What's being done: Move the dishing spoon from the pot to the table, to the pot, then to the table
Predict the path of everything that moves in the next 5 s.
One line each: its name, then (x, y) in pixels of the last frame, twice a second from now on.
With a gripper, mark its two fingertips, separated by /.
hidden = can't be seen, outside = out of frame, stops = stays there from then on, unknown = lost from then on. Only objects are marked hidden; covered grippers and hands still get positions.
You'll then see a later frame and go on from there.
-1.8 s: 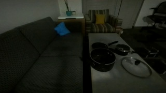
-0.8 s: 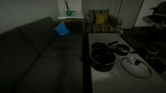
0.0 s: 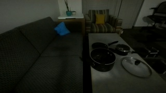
gripper: outside (136, 5)/outside (124, 12)/(108, 5) (119, 16)/(104, 9) (108, 32)/(96, 27) (105, 48)/(94, 45) (105, 53)/(93, 51) (109, 64)/(97, 61) (107, 67)/(96, 63) (107, 66)/(96, 62) (106, 70)/(95, 67)

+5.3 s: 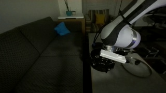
black dishing spoon: hidden hidden hidden hidden hidden (103, 61) (108, 59) (115, 56) (117, 58) (117, 60) (117, 65)
gripper: (106, 72)/(95, 68) (107, 71)/(95, 68) (106, 69)/(99, 67) (103, 68)/(101, 68) (102, 68)/(101, 68) (101, 65)/(100, 65) (105, 61)/(104, 61) (115, 60)/(113, 60) (126, 57)/(125, 57) (118, 61)/(116, 61) (115, 71)/(114, 70)

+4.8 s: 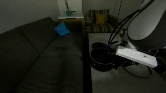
black dishing spoon: (117, 63) (117, 69) (118, 76) (118, 75) stops
gripper: (115, 68)/(114, 67) (115, 74)/(113, 73) (119, 84)/(117, 83) (116, 84)/(115, 83) (115, 82)/(112, 81) (118, 80)/(109, 76) (119, 74)/(107, 68) (120, 68)/(108, 63) (122, 65)/(109, 60) (123, 62)/(109, 58) (122, 63)/(109, 59)

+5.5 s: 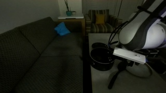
gripper: (123, 68)/(111, 63) (125, 74)/(113, 69) (126, 82)/(113, 77) (128, 86)/(115, 82) (126, 83)/(113, 79) (125, 81)/(112, 78) (124, 82)/(112, 78) (121, 81)/(112, 77) (118, 80)/(115, 78) (117, 79)/(115, 78) (115, 74)/(113, 73)

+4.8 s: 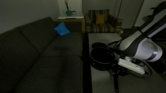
black dishing spoon: (115, 76) (114, 73) (112, 72) stops
gripper: (116, 78)/(114, 77) (116, 69)/(113, 68) (119, 68)/(115, 66) (123, 76)/(112, 70) (115, 80)/(104, 73) (114, 83)/(102, 76) (114, 82)/(103, 75) (113, 80)/(103, 74) (116, 81)/(105, 75) (115, 81)/(108, 76) (112, 79)/(109, 77)

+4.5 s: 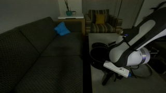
black dishing spoon: (112, 72) (112, 73) (113, 71) (115, 67) (118, 64) (114, 60) (109, 56) (104, 52) (101, 59) (99, 61) (99, 61)
gripper: (115, 80)/(108, 76) (112, 79)/(109, 77) (112, 79)/(109, 77) (116, 76)/(113, 74) (119, 70)/(116, 68) (117, 59)/(114, 58) (103, 51)/(100, 49) (102, 52)/(99, 50) (100, 58)/(97, 57) (99, 62)/(96, 60) (100, 62)/(98, 60)

